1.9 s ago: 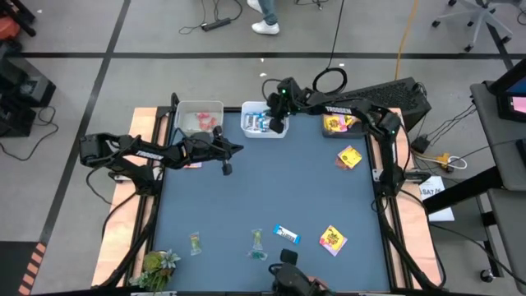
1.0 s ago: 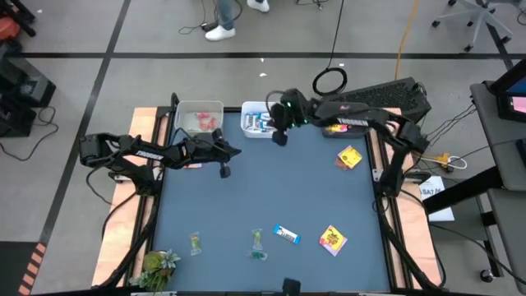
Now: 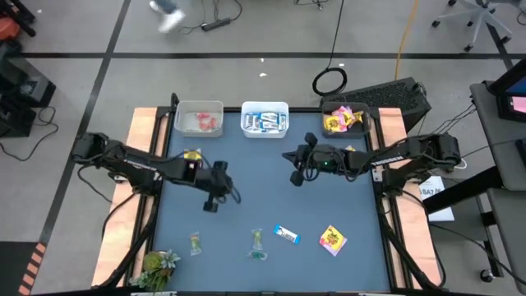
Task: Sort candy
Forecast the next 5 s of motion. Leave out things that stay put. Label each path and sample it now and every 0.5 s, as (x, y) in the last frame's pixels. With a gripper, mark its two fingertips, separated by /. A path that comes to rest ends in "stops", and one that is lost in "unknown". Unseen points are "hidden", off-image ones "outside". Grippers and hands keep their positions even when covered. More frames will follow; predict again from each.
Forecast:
green wrapped candy: (195, 243) (195, 243) hidden hidden hidden hidden hidden hidden hidden hidden (202, 123)
robot's left gripper: (231, 190)/(231, 191) (200, 226)/(200, 227) (197, 239)/(189, 250) (199, 246)/(191, 254) (209, 233)/(208, 233) (227, 191)/(226, 192) (207, 127)/(207, 127) (203, 120)/(203, 120) (204, 120)/(208, 123) (212, 114)/(218, 120) (227, 135)/(232, 143)
robot's right gripper: (283, 154)/(283, 154) (280, 160)/(280, 160) (280, 162)/(280, 162) (280, 163)/(280, 163) (280, 164)/(280, 164) (280, 157)/(280, 157) (281, 151)/(281, 151) (284, 140)/(284, 140) (284, 141)/(284, 141) (301, 151)/(301, 151) (341, 158)/(342, 158)

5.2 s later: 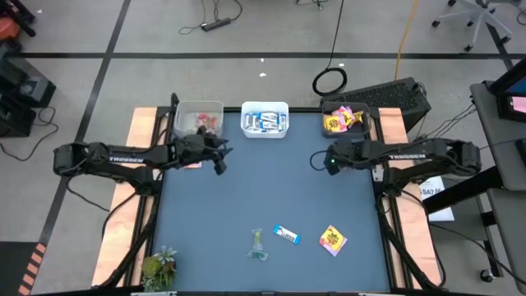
yellow and pink candy packet: hidden hidden (350, 156) (350, 156) (352, 156) (353, 155) hidden hidden hidden (350, 126) (350, 127)
robot's left gripper: (229, 141)/(233, 148) (230, 146)/(233, 154) (231, 150)/(234, 158) (231, 151)/(234, 159) stops
robot's right gripper: (341, 157)/(346, 154) (343, 158)/(350, 155) (345, 156)/(345, 156) (342, 156)/(347, 153) (345, 157)/(354, 152) (347, 154)/(348, 154) (338, 135)/(338, 135) (344, 113)/(344, 113) (357, 119)/(357, 119) (358, 121)/(362, 119) (341, 122)/(342, 122)

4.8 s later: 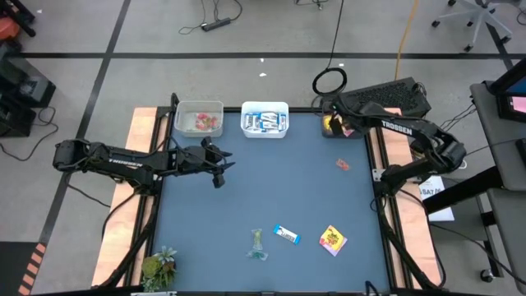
robot's left gripper: (232, 155)/(235, 163) (232, 155)/(234, 163) (232, 155)/(234, 163) (243, 169)/(244, 177) (258, 190)/(256, 199) (251, 219)/(246, 225) (258, 231)/(247, 240) (260, 232)/(252, 239) (258, 230)/(256, 233) (255, 173)/(255, 174) (210, 116)/(211, 117)
robot's right gripper: (352, 121)/(356, 119) (344, 125)/(344, 125) (350, 127)/(350, 127) (336, 127)/(336, 127) (304, 153)/(304, 153) (300, 161)/(300, 161) stops

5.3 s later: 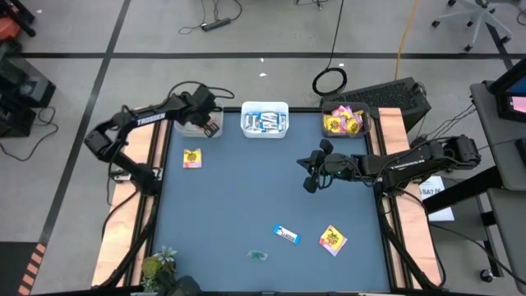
red wrapped candy: hidden hidden hidden hidden hidden hidden hidden (231, 128) (215, 119) (208, 117) (199, 124)
robot's left gripper: (205, 118)/(205, 119) (204, 119)/(207, 122) (208, 113)/(213, 120) (222, 127)/(226, 135) (221, 141)/(225, 148) (216, 142)/(218, 147) (210, 146)/(211, 147) (208, 144)/(208, 145) (208, 144)/(208, 144) (209, 146)/(209, 146) (210, 150)/(210, 150)
robot's right gripper: (297, 162)/(297, 162) (299, 159)/(299, 159) (327, 163)/(331, 158) (339, 165)/(344, 161) (342, 167)/(344, 166) (303, 163)/(303, 163) (266, 148)/(266, 148) (230, 130)/(230, 130) (214, 121)/(214, 121) (214, 119)/(215, 119) (213, 122)/(217, 117)

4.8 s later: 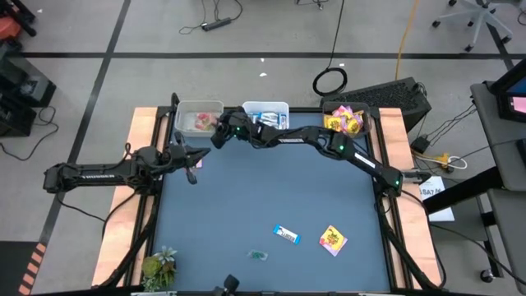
red wrapped candy: (208, 118) (199, 124) stops
yellow and pink candy packet: (333, 240) (333, 240) (333, 240) (333, 240) (333, 240) (332, 240) hidden hidden hidden (338, 117) (340, 117)
robot's right gripper: (213, 122)/(217, 118) (219, 125)/(219, 125) (243, 155)/(243, 155) (302, 196)/(302, 196) (336, 237)/(339, 232) (338, 250)/(343, 239) (341, 246)/(342, 243) (328, 220)/(328, 220) (336, 143)/(336, 143) (341, 124)/(341, 124) (344, 125)/(350, 122)

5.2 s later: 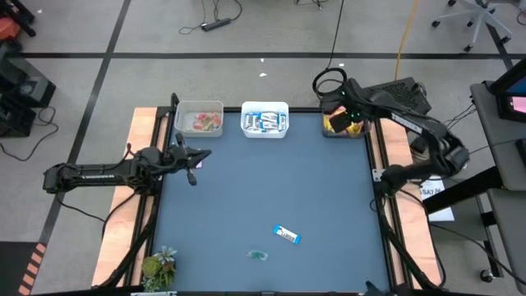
blue and white candy bar: (287, 234) (287, 234) (287, 234) (287, 234) (287, 234) (287, 234) (288, 236) (287, 232) (282, 224) (279, 219) (278, 220)
robot's right gripper: (344, 121)/(352, 117) (327, 135)/(327, 134) (315, 173)/(316, 172) (307, 204)/(308, 203) (301, 232)/(304, 220) (292, 246)/(295, 233) (294, 242)/(295, 238) (288, 222)/(289, 218) (281, 195)/(281, 194) (289, 223)/(290, 212) (288, 222)/(288, 216)

